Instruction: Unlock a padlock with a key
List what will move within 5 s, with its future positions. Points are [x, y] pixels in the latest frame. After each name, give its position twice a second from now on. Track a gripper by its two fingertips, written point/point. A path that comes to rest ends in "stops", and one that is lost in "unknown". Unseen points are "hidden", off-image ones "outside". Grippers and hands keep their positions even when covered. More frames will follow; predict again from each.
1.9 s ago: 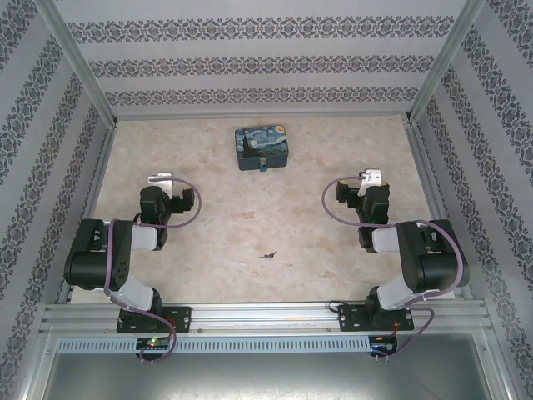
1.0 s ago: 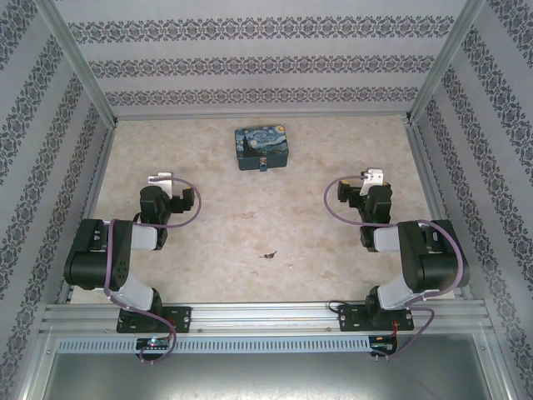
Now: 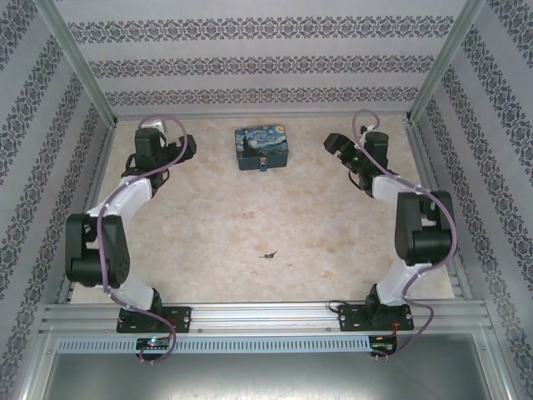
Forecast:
blue Starry Night tin box: [261, 148] [261, 148] [261, 148] [265, 157] [265, 170] [265, 182] [265, 195] stops
small blue padlock: [263, 167] [263, 167] [263, 167] [265, 177] [265, 191] [265, 204] [266, 217] stops
robot's left gripper: [163, 145]/[189, 137] [207, 138]/[228, 128] [232, 141]/[252, 131] [240, 151]/[261, 142] [234, 182]/[257, 174] [237, 190]/[260, 183] [233, 186]/[257, 178] [226, 178]/[251, 171] [223, 173]/[248, 167] [217, 177]/[242, 170] [213, 193]/[239, 185]
robot's right gripper: [328, 137]/[342, 149] [296, 130]/[305, 143] [281, 130]/[289, 142] [284, 146]/[290, 155] [278, 175]/[285, 183] [279, 185]/[290, 195] [294, 172]/[311, 186] [315, 179]/[344, 186] [334, 192]/[365, 196] [318, 210]/[342, 208] [275, 242]/[292, 232]

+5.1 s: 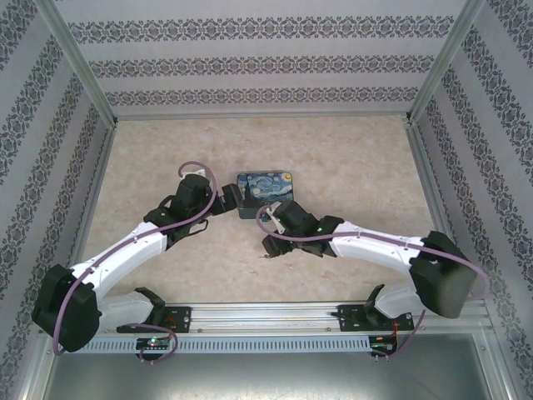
robot's left gripper: [210, 197]/[235, 188] [198, 201]/[221, 188] [196, 201]/[219, 187] [197, 203]/[219, 189] [197, 202]/[219, 189] [200, 203]/[221, 189] [218, 197]/[236, 184] [252, 207]/[263, 195] [256, 204]/[262, 194] [259, 207]/[263, 198] [263, 211]/[267, 203]
robot's right gripper: [267, 241]/[281, 232] [260, 248]/[270, 239] [260, 258]/[268, 249] [263, 260]/[270, 251] [267, 255]/[270, 252] [269, 250]/[269, 249] [265, 223]/[265, 223] [266, 213]/[266, 213] [270, 218]/[270, 218] stops

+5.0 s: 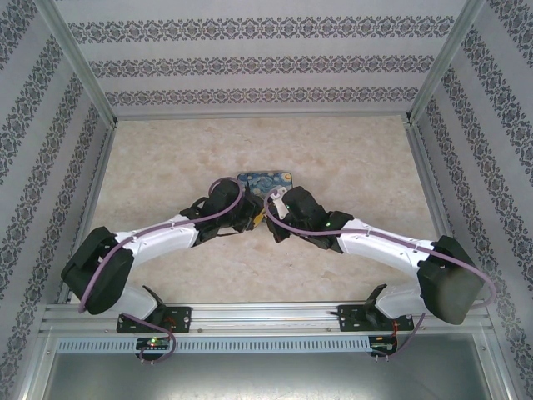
small metal key: hidden hidden hidden [268, 208] [264, 188] [264, 176] stops
robot's left gripper: [263, 211]/[267, 203] [266, 210]/[268, 206] [268, 208]/[268, 208] [267, 203]/[267, 203] [260, 179]/[260, 179] [259, 166]/[259, 166] [259, 163]/[259, 163] [260, 163]/[260, 163] stops
robot's right gripper: [267, 219]/[268, 218] [267, 218]/[267, 218] [268, 219]/[269, 218] [282, 198]/[297, 194] [278, 189]/[289, 193] [274, 176]/[281, 180] [272, 168]/[276, 172] [270, 164]/[272, 168] [269, 167]/[270, 171] [268, 170]/[269, 173] [268, 176]/[268, 178]

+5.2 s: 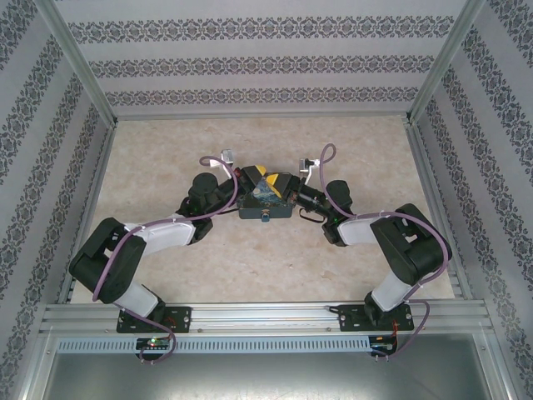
robot's left gripper: [263, 165]/[263, 165] [263, 165]/[263, 165] [247, 175]/[256, 168] [241, 201]/[258, 198] [251, 221]/[268, 222] [257, 221]/[272, 225] [259, 217]/[273, 220] [261, 213]/[275, 217] [269, 213]/[281, 216] [273, 210]/[285, 211] [272, 207]/[282, 205]
robot's right gripper: [268, 176]/[268, 177] [268, 178]/[268, 178] [275, 184]/[275, 184] [278, 185]/[278, 185] [284, 179]/[285, 179] [287, 183]/[287, 183] [281, 178]/[281, 178] [280, 183]/[281, 184] stops

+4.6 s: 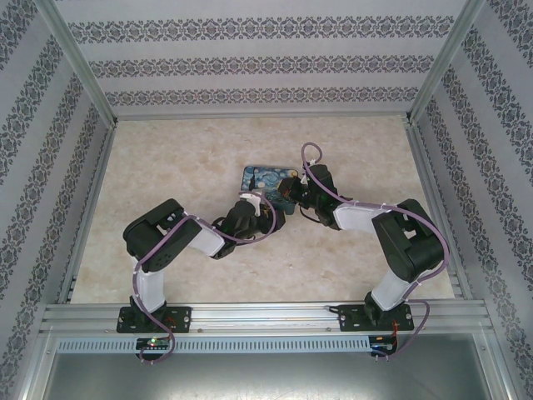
robot's left gripper: [273, 209]/[285, 209] [272, 207]/[282, 205] [271, 208]/[281, 205] [272, 208]/[280, 204] [272, 208]/[279, 203] [271, 207]/[276, 203] stops
robot's right gripper: [279, 183]/[279, 183] [280, 183]/[280, 183] [280, 183]/[280, 183] [279, 182]/[279, 182] [279, 182]/[279, 182] [279, 181]/[279, 182] [279, 181]/[279, 181] [281, 182]/[281, 182] [288, 206]/[288, 207] [293, 225]/[293, 225] [289, 223]/[289, 223]

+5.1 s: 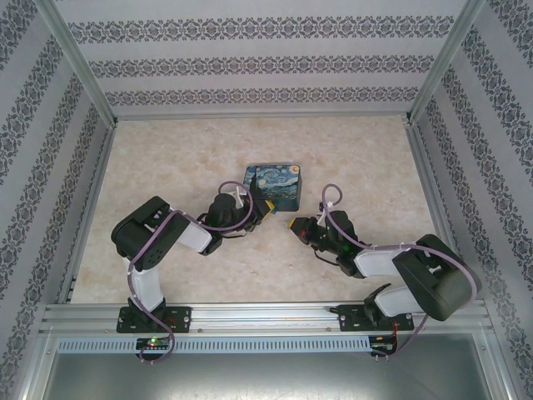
small metal key: [287, 227] [284, 223] [281, 217] [280, 213] [279, 211] [279, 208] [278, 206] stops
robot's right gripper: [289, 222]/[289, 222] [285, 219]/[286, 219] [283, 214]/[283, 215] [281, 211]/[282, 211] [281, 210]/[281, 211] [281, 207]/[281, 207] [280, 203]/[280, 203] stops

